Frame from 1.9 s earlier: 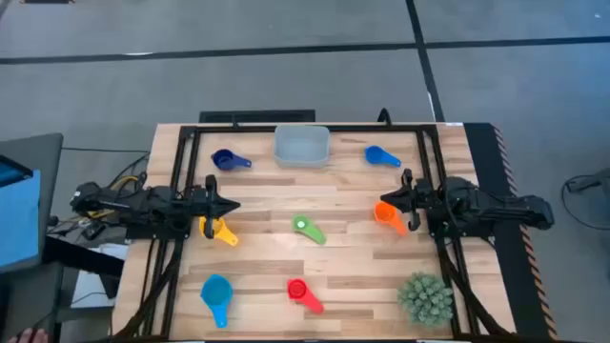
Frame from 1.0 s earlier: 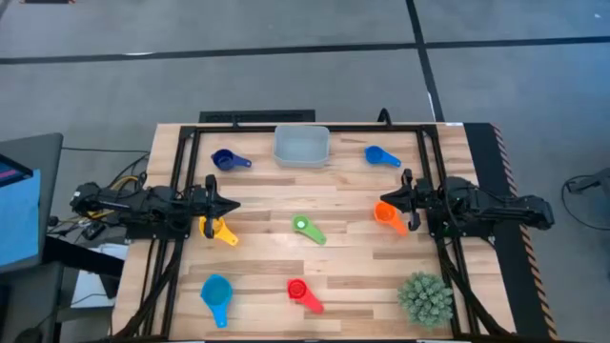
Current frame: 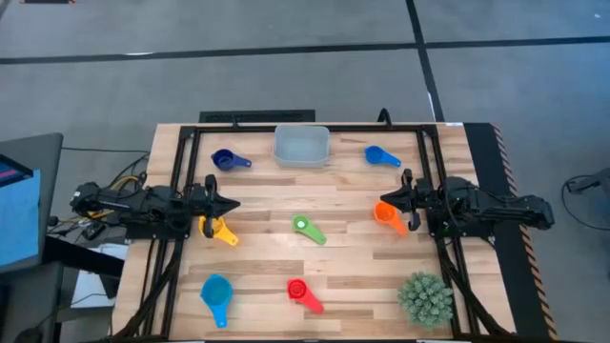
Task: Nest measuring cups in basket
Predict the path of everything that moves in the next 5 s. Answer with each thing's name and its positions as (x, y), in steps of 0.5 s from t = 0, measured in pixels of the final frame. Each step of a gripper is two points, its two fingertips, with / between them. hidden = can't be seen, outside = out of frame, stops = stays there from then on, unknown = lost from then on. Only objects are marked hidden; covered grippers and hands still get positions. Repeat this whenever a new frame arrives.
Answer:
robot's left gripper: (240, 204)/(240, 204) (240, 211)/(240, 211) (243, 199)/(243, 199) (221, 167)/(224, 169) (208, 162)/(217, 164) (208, 162)/(216, 163) (222, 180)/(227, 181) (232, 208)/(236, 212) (222, 211)/(226, 214) (220, 170)/(226, 173) (216, 204)/(219, 208)
robot's right gripper: (381, 199)/(380, 197) (382, 194)/(382, 192) (379, 184)/(379, 183) (363, 171)/(366, 165) (343, 172)/(347, 163) (340, 172)/(344, 162) (342, 206)/(343, 195) (341, 223)/(343, 213) (341, 221)/(343, 210) (337, 215)/(340, 205) (344, 231)/(347, 220)

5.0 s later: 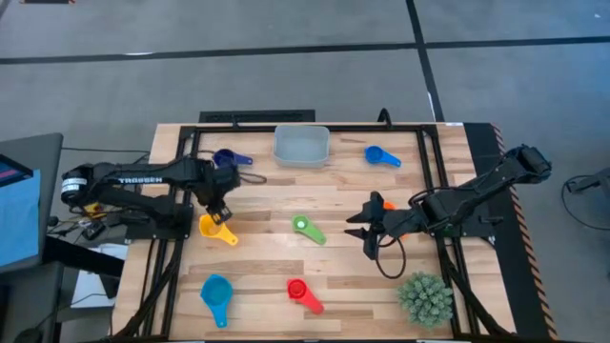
yellow measuring cup: (216, 228) (216, 228) (218, 226) (220, 225) (223, 225) (223, 245) (215, 281) (212, 299) stops
robot's left gripper: (216, 204)/(219, 208) (213, 209)/(215, 213) (213, 211)/(214, 214) (213, 212)/(214, 214) (215, 213)/(215, 214) (223, 219)/(223, 219) (213, 269)/(213, 269) (218, 281)/(218, 281) (216, 283)/(216, 284) (219, 284)/(217, 289) (217, 274)/(217, 276)

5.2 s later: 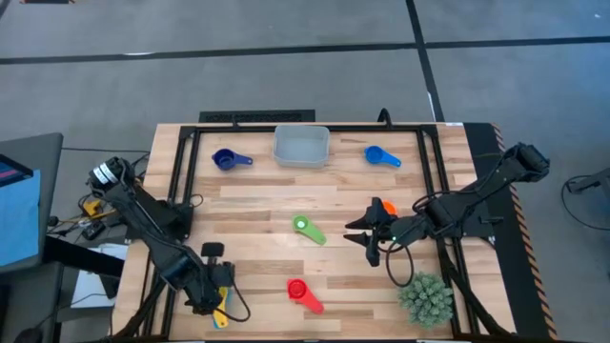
navy measuring cup: (230, 159) (230, 159) (230, 159) (230, 159) (230, 159) (230, 157) (230, 164) (228, 209) (220, 252) (211, 287) (212, 297)
robot's left gripper: (223, 283)/(223, 283) (227, 260)/(227, 260) (248, 225)/(249, 228) (235, 173)/(243, 181) (215, 142)/(225, 146) (212, 152)/(221, 154) (218, 152)/(219, 152) (229, 191)/(229, 191) (218, 246)/(218, 246) (214, 269)/(214, 270) (217, 279)/(216, 284)
robot's right gripper: (344, 236)/(346, 226) (343, 235)/(345, 225) (346, 236)/(348, 226) (343, 240)/(346, 232) (341, 225)/(345, 217) (343, 227)/(346, 218) (343, 226)/(346, 219) (339, 224)/(342, 218) (339, 229)/(343, 224) (329, 244)/(332, 239) (330, 248)/(332, 243)

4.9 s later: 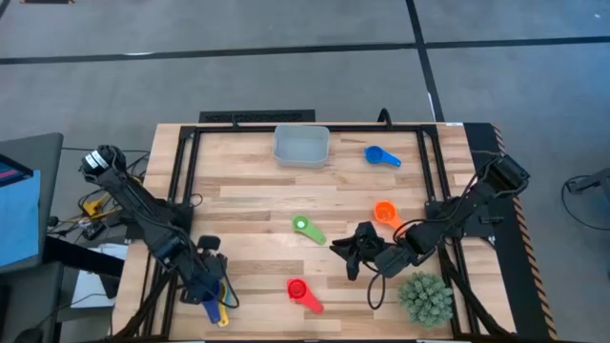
orange measuring cup: (389, 216) (389, 216) (389, 216) (389, 216) (389, 216) (389, 216) (379, 214) (356, 209) (329, 199) (309, 197) (298, 201)
robot's left gripper: (215, 277)/(214, 281) (220, 269)/(219, 276) (243, 235)/(243, 241) (264, 219)/(265, 225) (262, 210)/(264, 217) (263, 208)/(264, 214) (257, 215)/(258, 221) (258, 213)/(259, 219) (281, 203)/(282, 209) (294, 186)/(298, 193) (294, 187)/(295, 189)
robot's right gripper: (330, 248)/(332, 243) (330, 247)/(332, 242) (346, 212)/(350, 208) (344, 213)/(346, 207) (375, 205)/(378, 200) (385, 206)/(392, 196) (388, 205)/(393, 201) (368, 203)/(369, 203) (337, 191)/(337, 191) (312, 190)/(312, 190) (307, 199)/(307, 199)

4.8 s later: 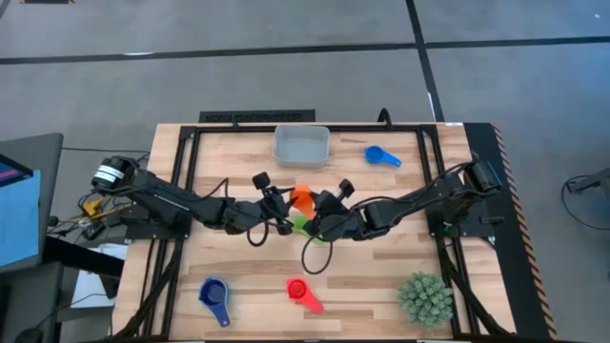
orange measuring cup: (303, 200) (291, 202) (237, 247) (225, 270) (212, 293) (213, 298) stops
robot's left gripper: (296, 188)/(299, 195) (289, 188)/(289, 188) (235, 230)/(235, 230) (213, 274)/(213, 274) (200, 280)/(200, 281) (199, 276)/(204, 281) (216, 264)/(220, 271) (241, 250)/(243, 254) (249, 227)/(250, 230) (248, 217)/(251, 222) (247, 209)/(250, 215)
robot's right gripper: (310, 193)/(310, 193) (305, 207)/(307, 204) (309, 215)/(316, 206) (310, 211)/(318, 202) (309, 210)/(317, 201) (309, 212)/(317, 202) (315, 217)/(322, 206) (348, 184)/(356, 175) (368, 153)/(376, 147) (376, 154)/(384, 148) (374, 153)/(381, 148)

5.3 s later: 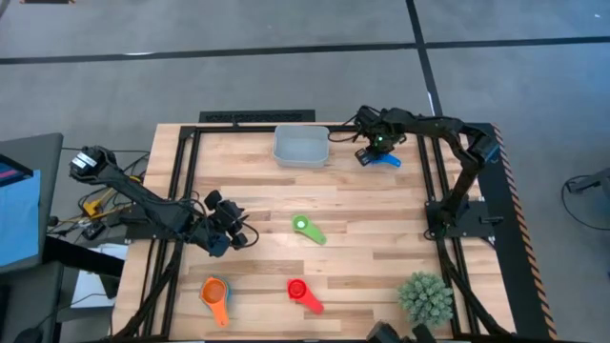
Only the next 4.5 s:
bright blue measuring cup: (380, 156) (374, 164) (374, 164) (374, 166) (365, 171) (330, 179) (304, 186) (295, 187) stops
robot's left gripper: (247, 210)/(250, 216) (247, 212)/(250, 217) (247, 211)/(250, 216) (248, 212)/(251, 217) (248, 216)/(251, 221) (249, 213)/(252, 218) (260, 203)/(263, 209) (267, 196)/(270, 202) (276, 189)/(278, 196) (284, 178)/(287, 183)
robot's right gripper: (374, 159)/(379, 156) (367, 169)/(370, 167) (367, 157)/(373, 152) (371, 168)/(379, 160) (368, 165)/(369, 164) (330, 172)/(331, 171) (304, 176)/(305, 175) (293, 178)/(294, 177) stops

